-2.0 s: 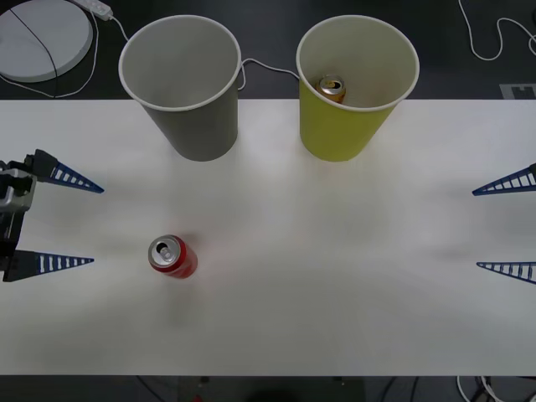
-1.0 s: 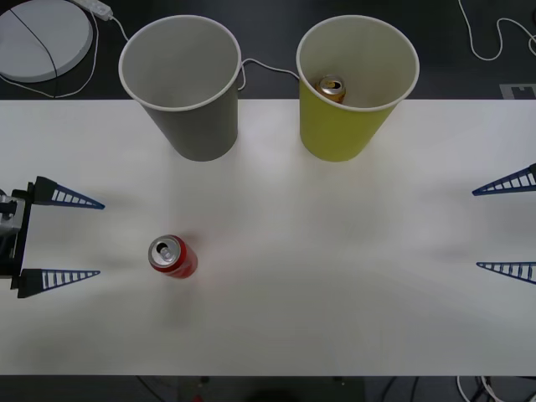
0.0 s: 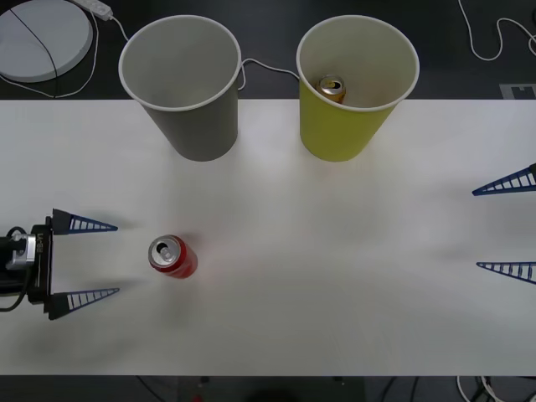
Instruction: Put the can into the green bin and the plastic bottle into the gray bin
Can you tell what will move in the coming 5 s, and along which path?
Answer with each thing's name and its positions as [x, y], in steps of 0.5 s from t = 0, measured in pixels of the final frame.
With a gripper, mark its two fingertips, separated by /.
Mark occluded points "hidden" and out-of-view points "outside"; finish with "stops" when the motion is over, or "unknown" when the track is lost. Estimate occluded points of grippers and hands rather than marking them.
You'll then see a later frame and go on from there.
red soda can: [173, 256] [173, 256] [173, 256] [173, 256] [173, 256] [177, 254] [179, 249] [164, 235] [143, 217] [123, 199] [125, 185]
robot's left gripper: [118, 289]/[118, 233] [137, 295]/[134, 240] [158, 293]/[152, 239] [179, 286]/[170, 234] [194, 282]/[184, 231] [197, 269]/[191, 239] [194, 255]/[192, 246] [176, 244]/[174, 235] [148, 227]/[147, 218] [132, 206]/[131, 197] [130, 201]/[129, 191]

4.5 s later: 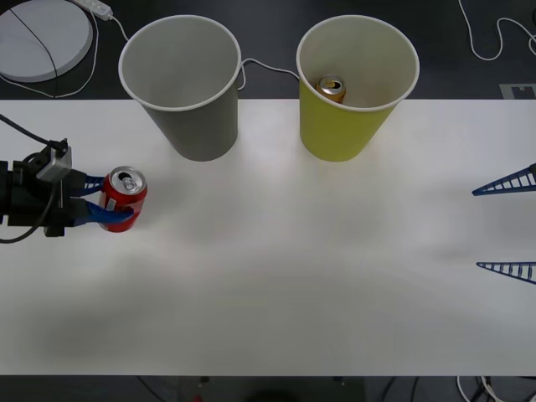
red soda can: [123, 199] [124, 187] [139, 168] [169, 139] [230, 89] [292, 42] [348, 13] [377, 2] [382, 12] [368, 54] [354, 96]
robot's left gripper: [132, 207]/[132, 198] [130, 201]/[129, 191] [143, 191]/[142, 181] [175, 154]/[172, 144] [227, 108]/[223, 98] [301, 52]/[296, 43] [357, 18]/[349, 10] [392, 7]/outside [408, 15]/outside [400, 21]/outside [340, 41]/outside

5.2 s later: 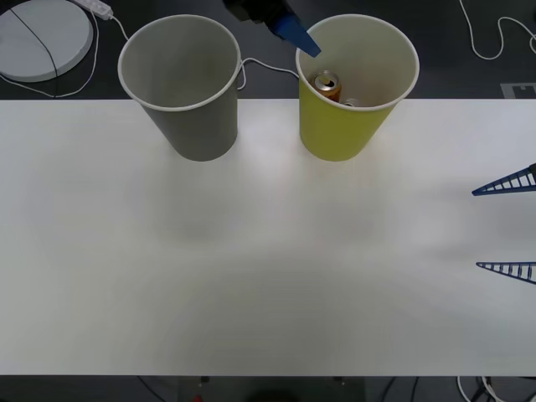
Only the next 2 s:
robot's left gripper: [312, 51]/[283, 6] [243, 86]/[223, 34] [184, 135]/[176, 74] [147, 199]/[149, 132] [125, 239]/[132, 170]

